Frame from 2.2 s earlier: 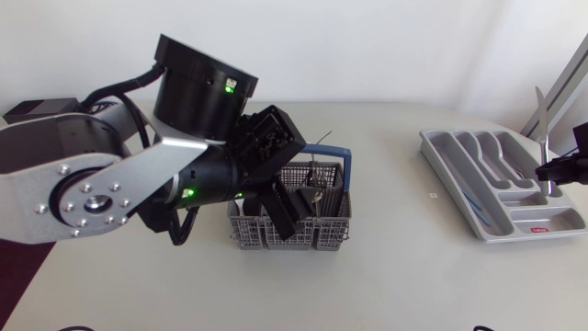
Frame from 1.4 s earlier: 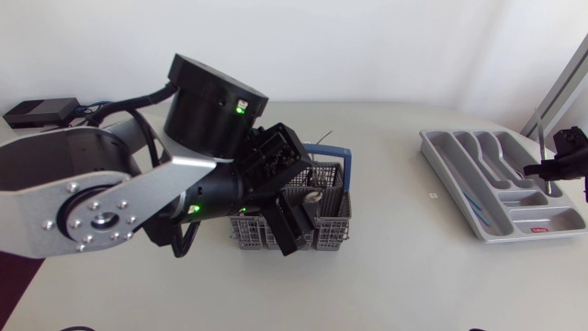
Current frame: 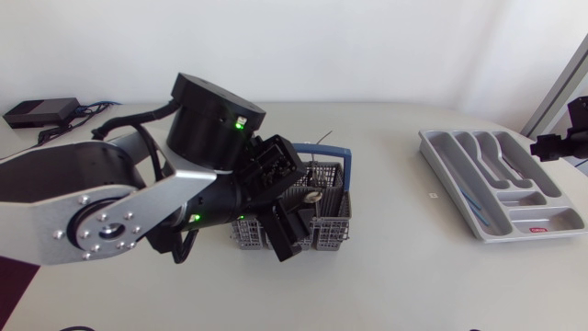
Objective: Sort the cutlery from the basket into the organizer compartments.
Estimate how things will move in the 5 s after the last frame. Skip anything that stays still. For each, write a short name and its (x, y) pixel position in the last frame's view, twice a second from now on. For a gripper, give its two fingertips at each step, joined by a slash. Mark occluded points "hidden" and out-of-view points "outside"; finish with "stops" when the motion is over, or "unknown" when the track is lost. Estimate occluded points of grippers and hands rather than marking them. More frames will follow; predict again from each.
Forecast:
silver fork: (311, 196) (311, 196) hidden (311, 196) (310, 195) (311, 193) (315, 187) (319, 183) (323, 181) (329, 180) (344, 191)
robot's left gripper: (288, 175)/(311, 221) (303, 179)/(323, 218) (314, 180)/(330, 208) (325, 178)/(331, 190) (328, 182)/(330, 186) (329, 186)/(329, 186) (323, 177)/(323, 178) (315, 152)/(315, 152) (305, 154)/(305, 155) (333, 184)/(333, 184) (355, 195)/(355, 195)
robot's right gripper: (529, 153)/(556, 150) (477, 184)/(504, 177) (461, 194)/(487, 186) (455, 198)/(480, 189) (453, 198)/(478, 189) (450, 203)/(475, 194) (447, 204)/(473, 194) (447, 202)/(473, 190) (417, 206)/(442, 182) (363, 231)/(381, 197) (344, 228)/(354, 206)

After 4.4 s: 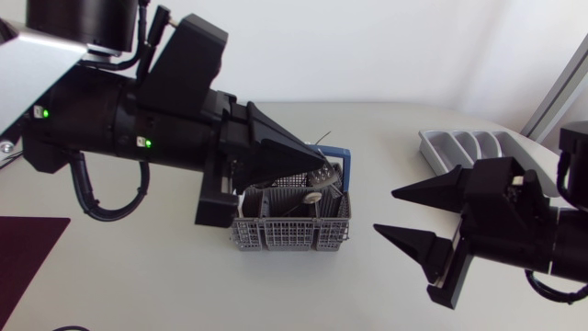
silver fork: (326, 178) (341, 189) (356, 200) (370, 207) (464, 172) (512, 139) (510, 153) (506, 160) (491, 167) stops
robot's left gripper: (323, 175)/(323, 175) (352, 195)/(352, 195) (356, 195)/(356, 195) (330, 126)/(347, 143) (285, 97)/(318, 119) (277, 124)/(309, 158) (279, 140)/(309, 177) (284, 143)/(314, 181) (284, 146)/(314, 186) (286, 154)/(313, 198) (281, 163)/(305, 209)
robot's right gripper: (372, 230)/(391, 196) (346, 229)/(359, 203) (345, 216)/(348, 211) (360, 222)/(360, 222) (452, 183)/(452, 183) (507, 143)/(507, 143) (507, 146)/(507, 146) (503, 153)/(503, 153) (491, 162)/(498, 161) (498, 143)/(519, 141) (468, 148)/(494, 142)

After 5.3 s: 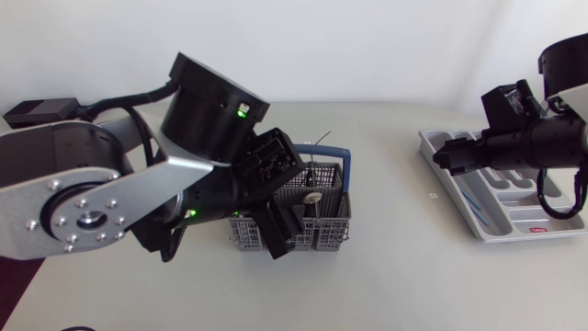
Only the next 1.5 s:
robot's left gripper: (279, 171)/(301, 216) (269, 174)/(292, 219) (269, 176)/(291, 221) (265, 180)/(287, 224)
robot's right gripper: (430, 161)/(455, 157) (388, 183)/(412, 179) (350, 202)/(375, 190) (325, 210)/(360, 188)

